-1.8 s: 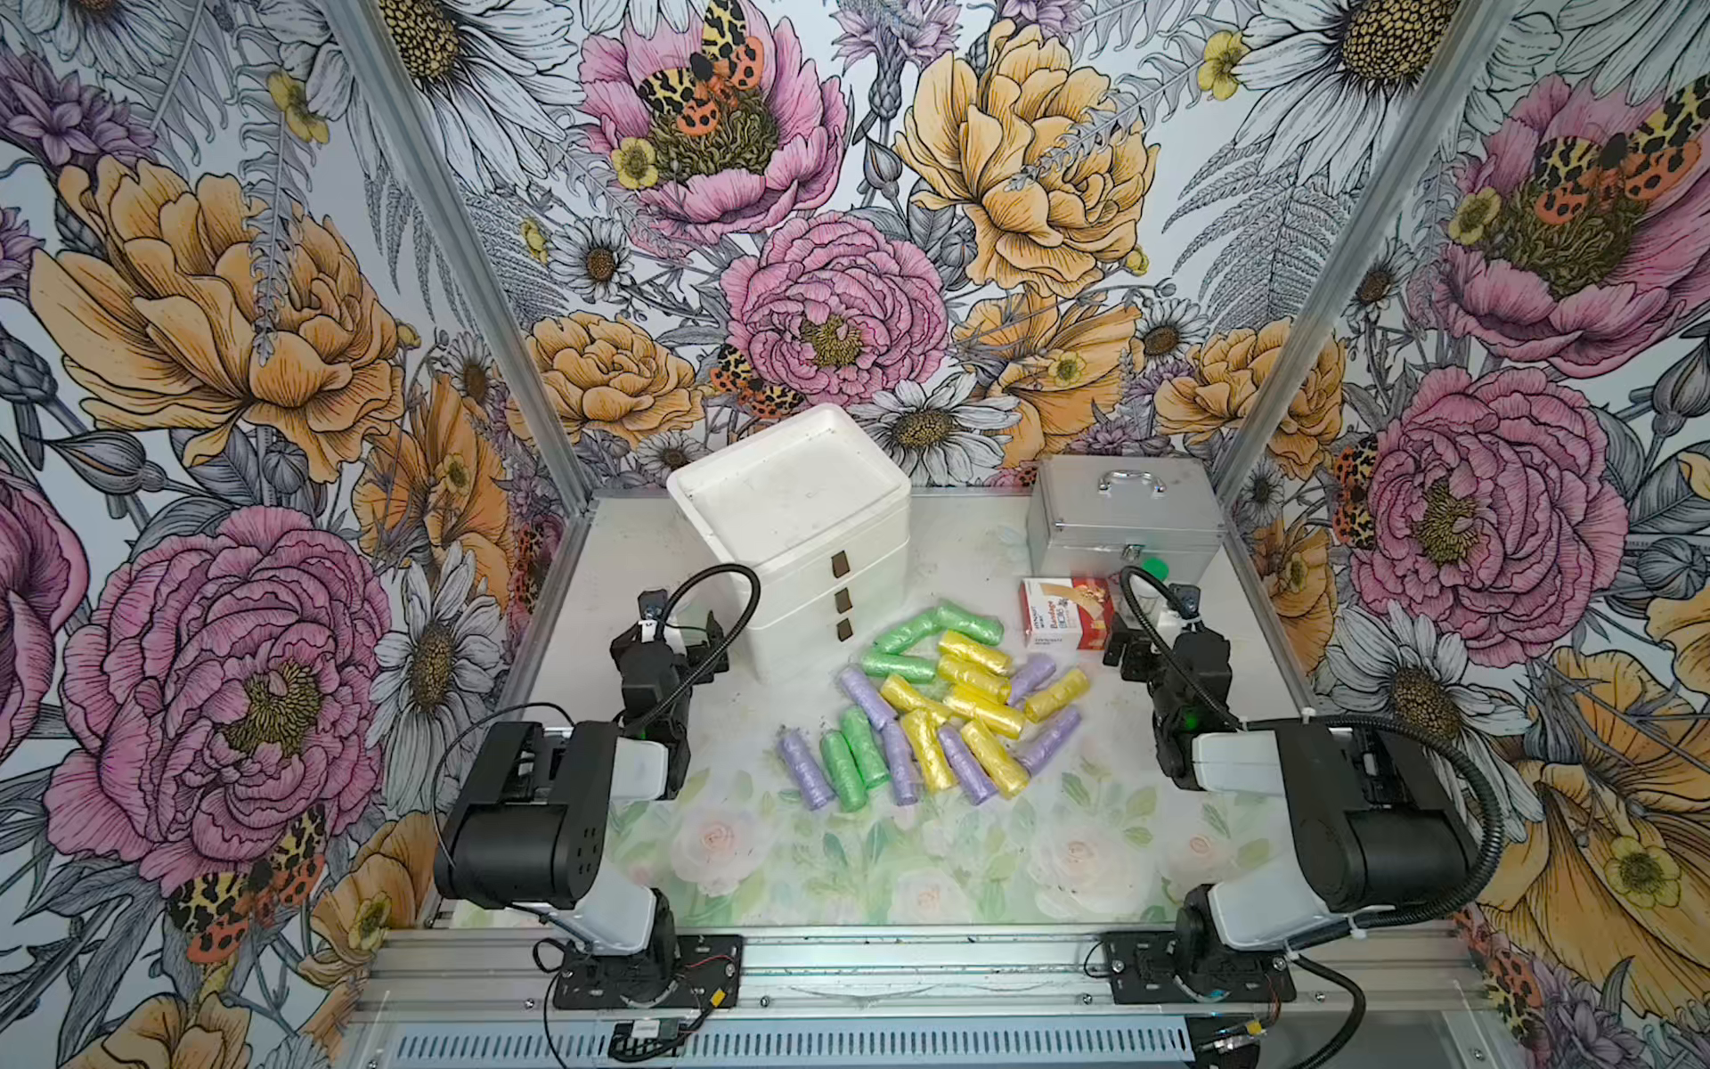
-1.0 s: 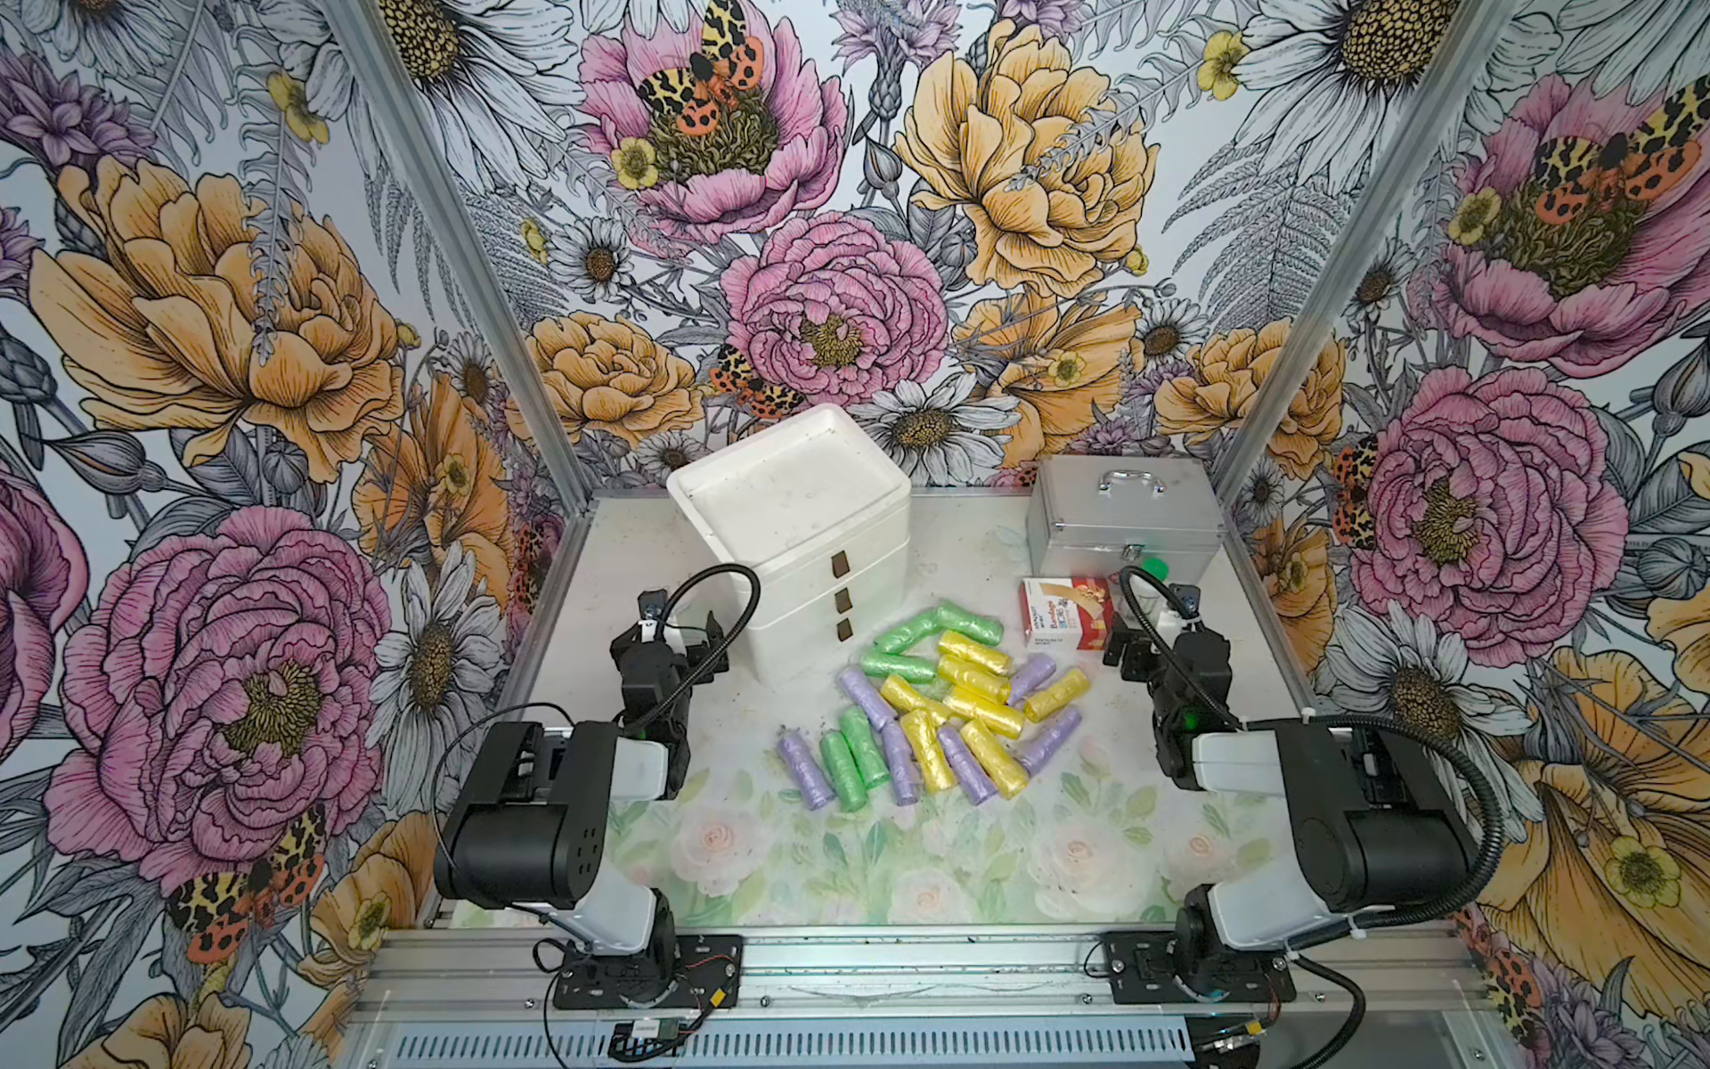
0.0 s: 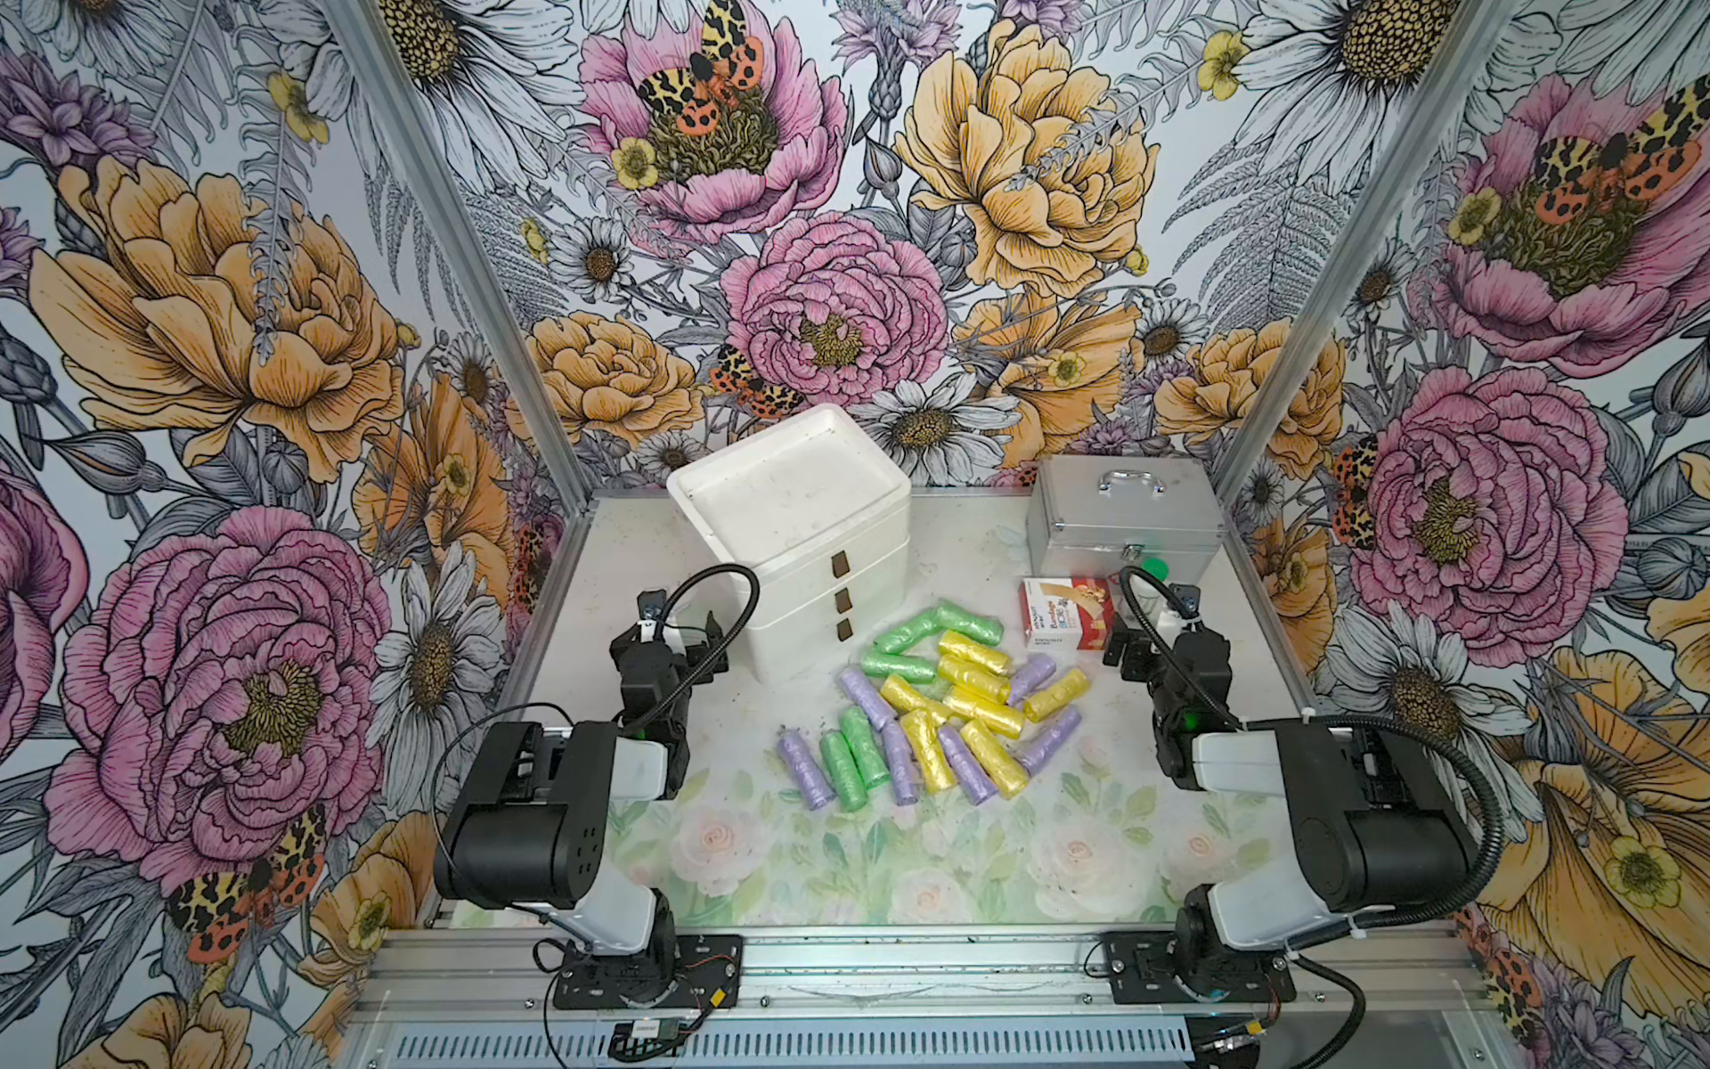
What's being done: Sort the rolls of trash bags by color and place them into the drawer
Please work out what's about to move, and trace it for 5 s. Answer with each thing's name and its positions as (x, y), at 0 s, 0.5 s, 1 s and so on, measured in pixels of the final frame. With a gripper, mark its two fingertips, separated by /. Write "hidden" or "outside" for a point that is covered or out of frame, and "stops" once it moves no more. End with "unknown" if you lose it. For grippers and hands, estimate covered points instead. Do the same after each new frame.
robot's left gripper: (639, 623)/(706, 614) (580, 589)/(652, 562) (589, 583)/(662, 555) (647, 595)/(715, 579) (682, 573)/(749, 566) (698, 580)/(764, 573) (707, 640)/(772, 625) (728, 751)/(790, 716) (747, 755)/(796, 723) (755, 754)/(802, 724) (770, 753)/(805, 729)
robot's right gripper: (1117, 617)/(1184, 623) (1117, 617)/(1184, 623) (1117, 617)/(1184, 624) (1117, 617)/(1184, 623) (1117, 616)/(1183, 622) (1111, 619)/(1177, 622) (1093, 532)/(1154, 523) (1084, 510)/(1138, 516) (1058, 547)/(1104, 558) (1058, 554)/(1103, 567) (1057, 560)/(1100, 574)

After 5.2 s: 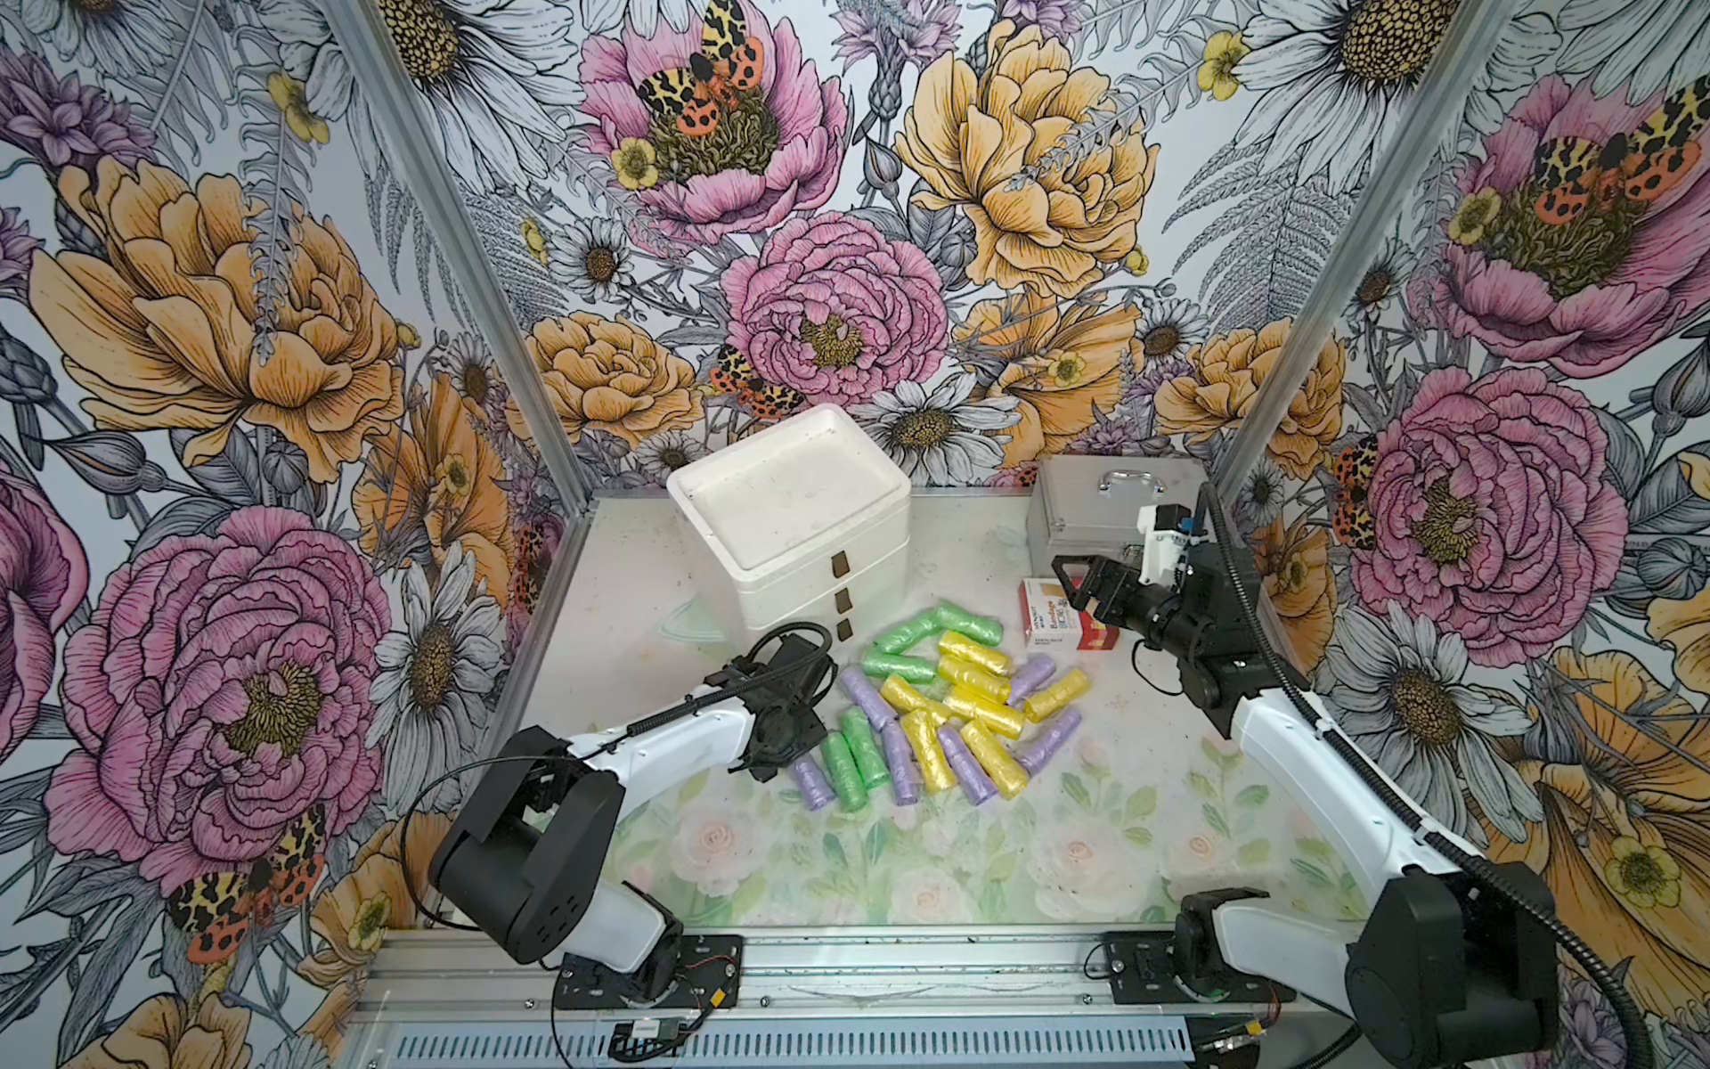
white drawer with brown handle: (799, 532) (799, 532) (799, 532) (799, 532) (799, 532) (799, 532) (799, 532) (794, 532) (791, 534) (806, 550) (827, 569)
robot's left gripper: (774, 754)/(806, 730) (767, 758)/(805, 729) (730, 716)/(769, 676) (652, 563)/(699, 520) (652, 529)/(702, 499) (660, 518)/(698, 497) (674, 512)/(691, 502) stops
robot's right gripper: (1056, 561)/(1098, 575) (1006, 585)/(1048, 594) (923, 585)/(955, 596) (882, 566)/(905, 578) (861, 565)/(878, 578) (846, 580)/(864, 593) (834, 557)/(847, 568) (831, 560)/(841, 571) (834, 564)/(837, 568) (851, 573)/(851, 574) (890, 615)/(890, 615)

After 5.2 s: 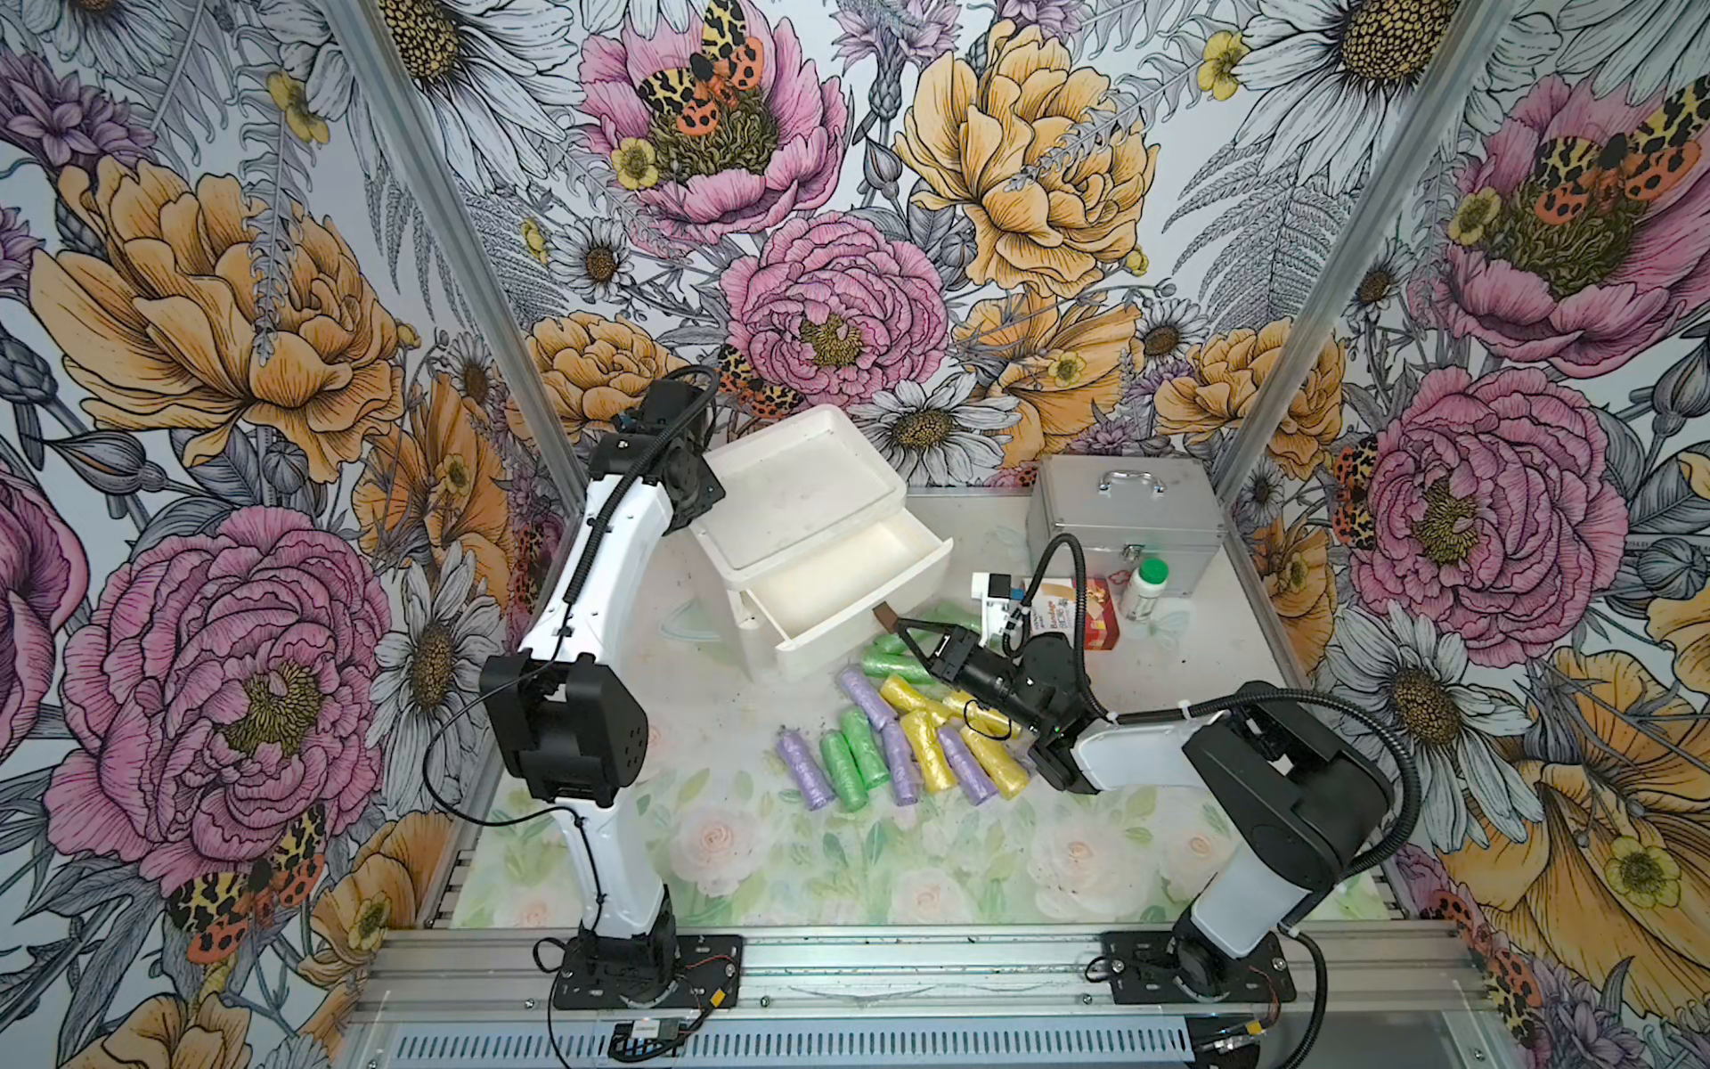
white drawer cabinet: (791, 537) (788, 536) (783, 534) (778, 532) (762, 529) stops
robot's left gripper: (671, 508)/(683, 501) (672, 508)/(684, 500) (670, 508)/(682, 500) (649, 510)/(660, 503) (625, 511)/(636, 504) stops
robot's right gripper: (900, 622)/(900, 622) (914, 636)/(914, 637) (935, 660)/(962, 666) (925, 714)/(960, 706) (887, 702)/(916, 691) (858, 699)/(883, 688) (847, 706)/(870, 695) (860, 690)/(873, 685) (890, 707)/(892, 706) (879, 711)/(903, 702) (859, 705)/(887, 691)

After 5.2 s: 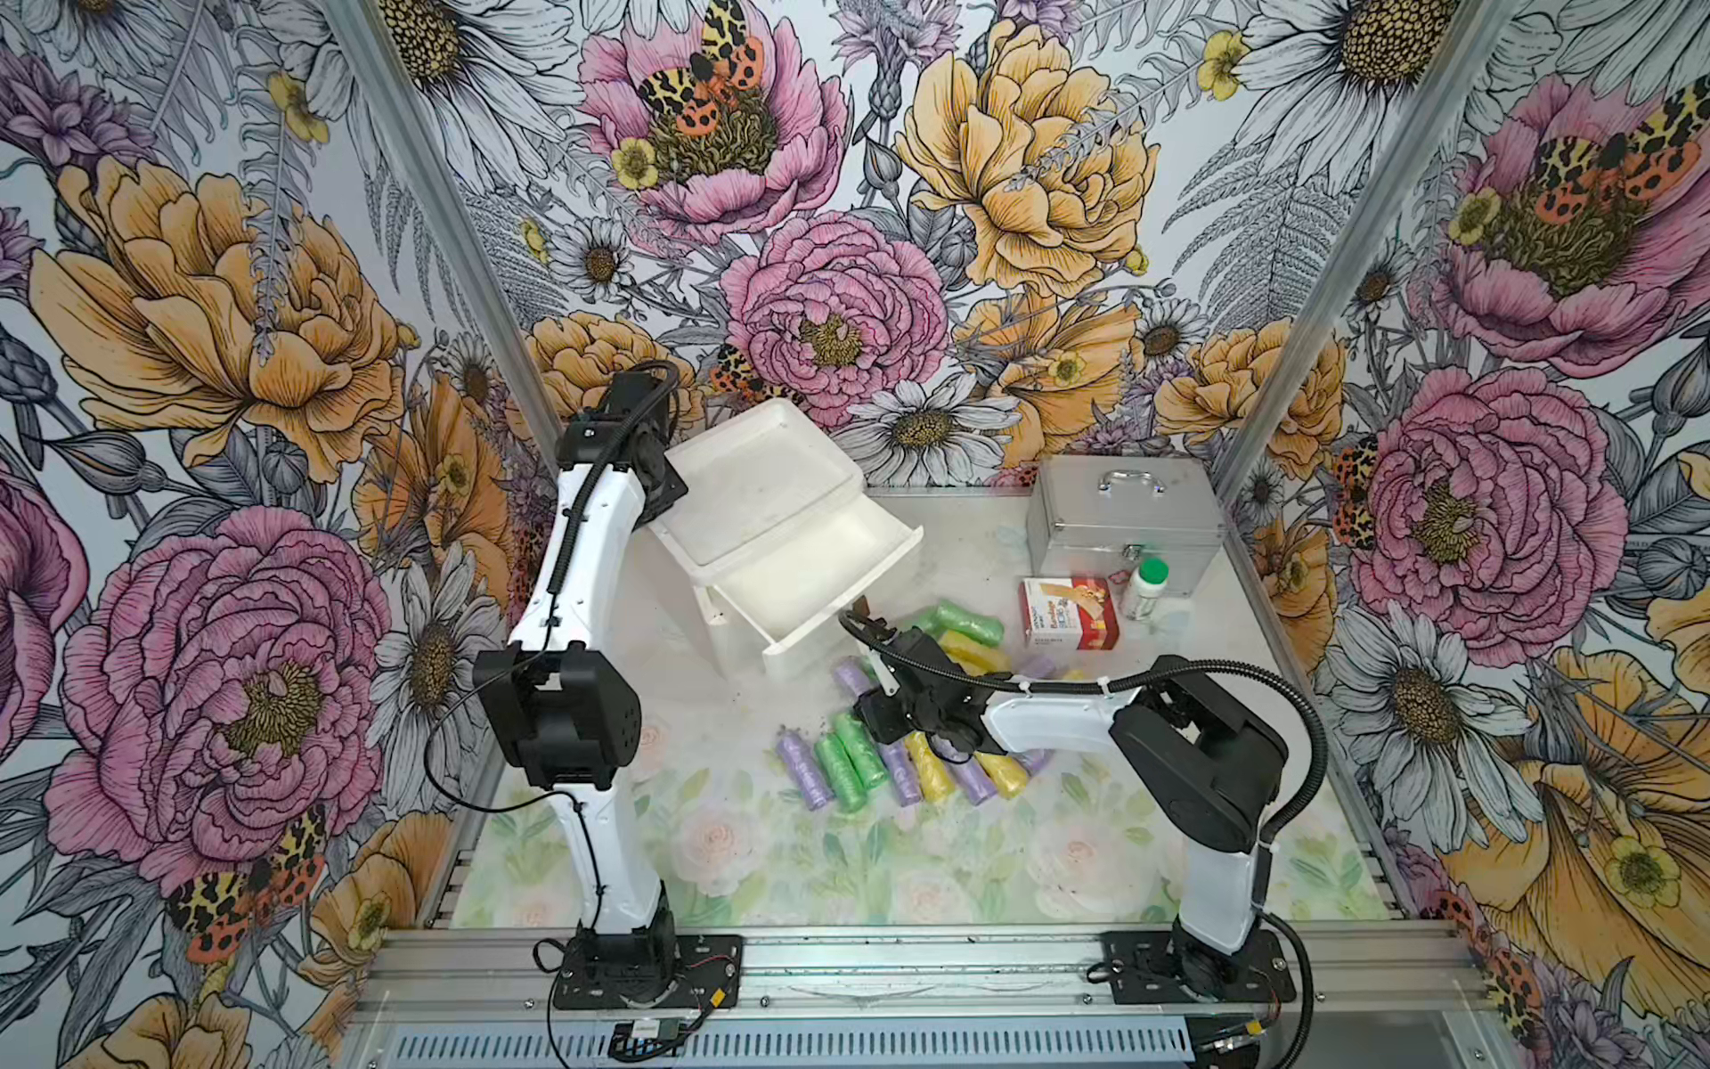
purple trash bag roll: (863, 692) (870, 694) (881, 691) (908, 677) (891, 567) (857, 533) (812, 551) hidden hidden (799, 607) (799, 607)
robot's right gripper: (856, 710)/(883, 696) (857, 709)/(872, 701) (880, 700)/(893, 693) (916, 711)/(927, 706) (887, 571)/(898, 575) (858, 538)/(864, 553) (805, 552)/(811, 571) (777, 530)/(792, 573) (859, 504)/(880, 543) (1025, 692)/(1060, 731) (1043, 728)/(1069, 761)

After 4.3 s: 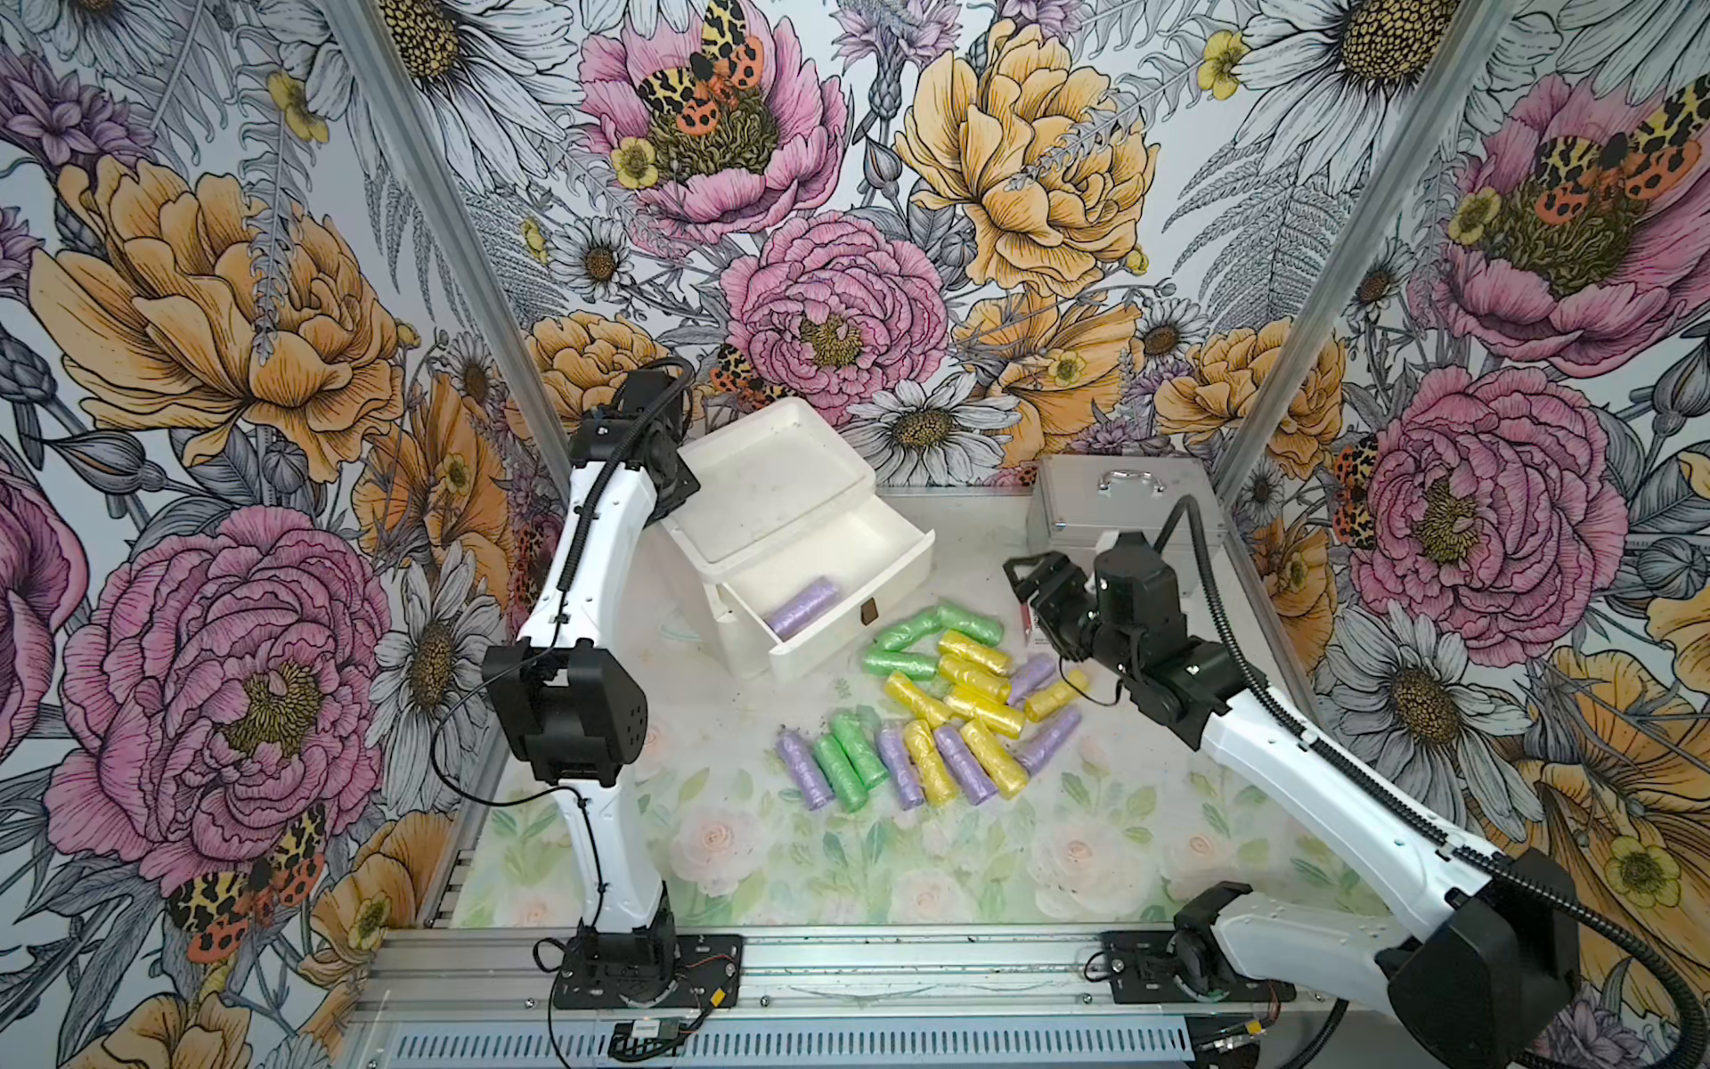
purple trash bag roll: (1047, 740) (1047, 740) (1047, 740) (1047, 740) (1049, 714) (975, 594) (867, 540) (812, 553) (798, 557) stops
robot's right gripper: (1005, 568)/(1033, 607) (1032, 720)/(1064, 757) (1048, 732)/(1072, 763) (1041, 725)/(1064, 751) (1049, 717)/(1057, 729) (977, 555)/(985, 568) (848, 513)/(858, 528) (807, 534)/(819, 552) (786, 519)/(815, 563) (909, 510)/(939, 549) (1003, 639)/(1036, 675)

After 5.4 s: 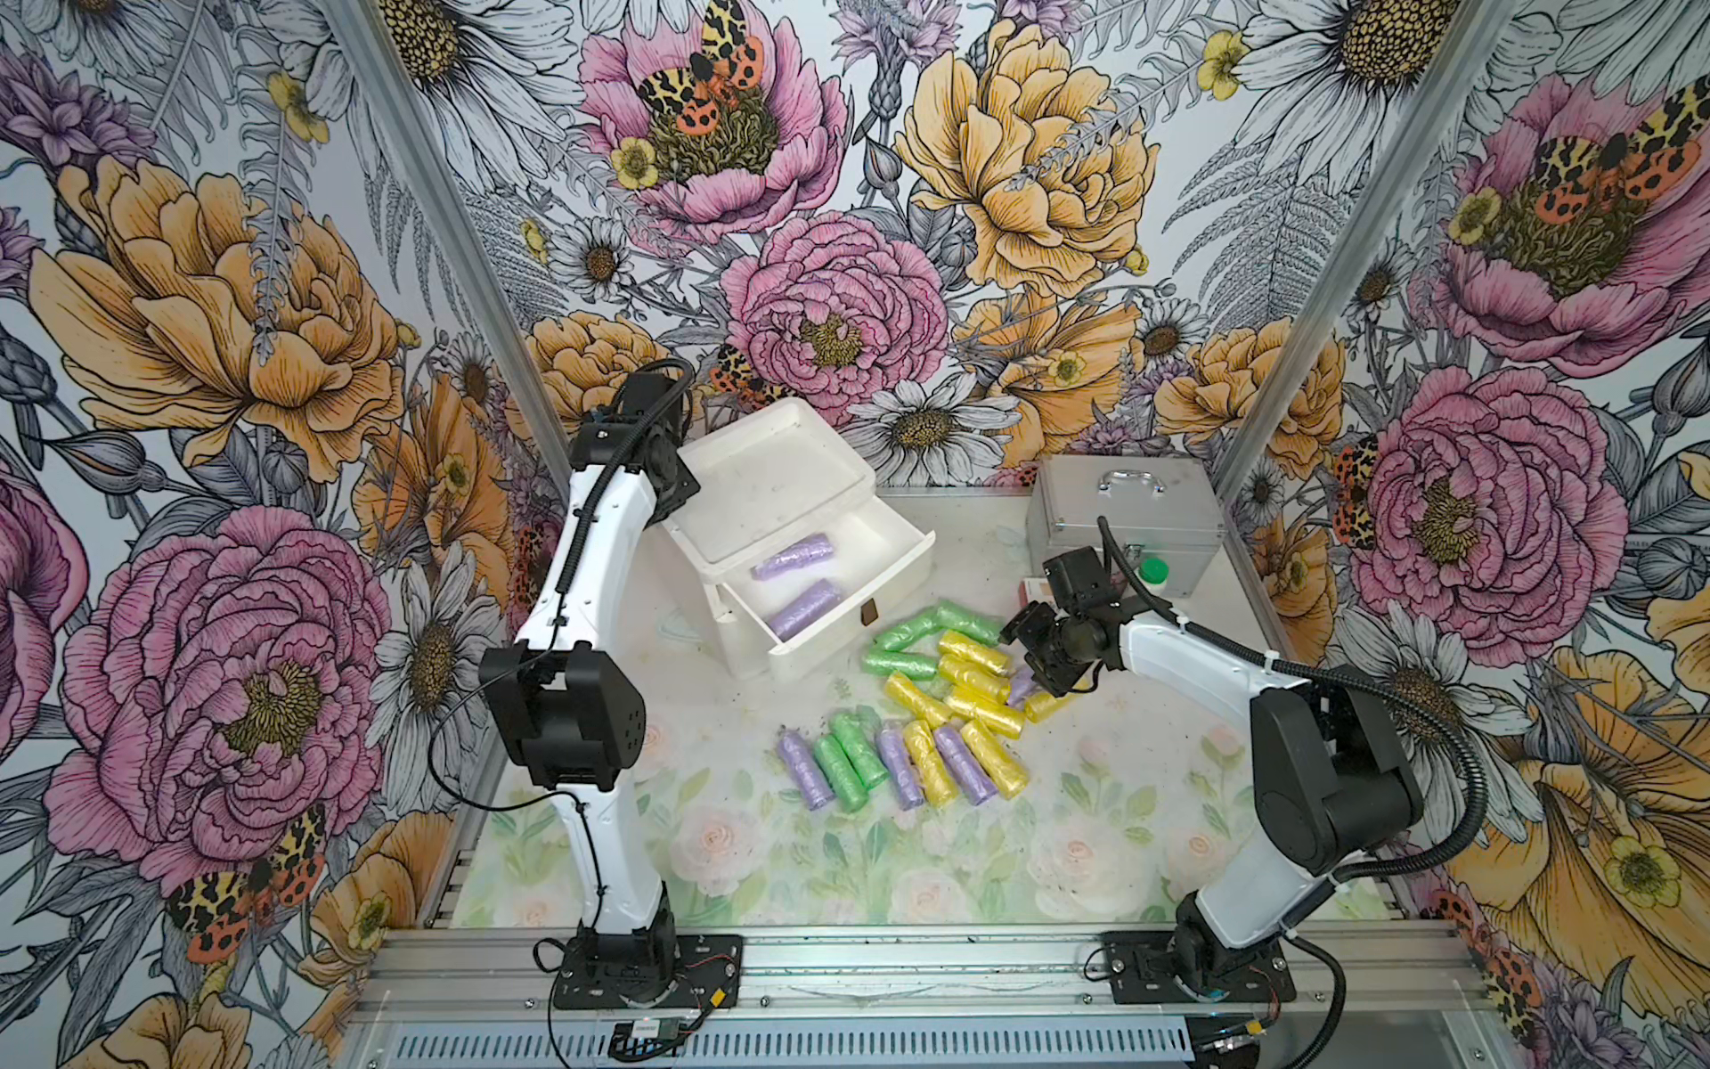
purple trash bag roll: (1029, 679) (1029, 678) (1036, 674) (1036, 632) (992, 518) (858, 523) (806, 555) (799, 567) stops
yellow trash bag roll: (1055, 695) (1066, 709) (1081, 725) (1079, 722) (1079, 722) (1079, 722) (1079, 722) (1079, 722) (1079, 722) hidden hidden
robot's right gripper: (1003, 639)/(1034, 675) (1013, 660)/(1041, 695) (1024, 675)/(1040, 695) (1052, 651)/(1063, 667) (1007, 505)/(1015, 522) (838, 506)/(849, 523) (803, 529)/(814, 549) (769, 527)/(795, 576) (938, 558)/(977, 584) (970, 724)/(1016, 726) (957, 746)/(1001, 740)

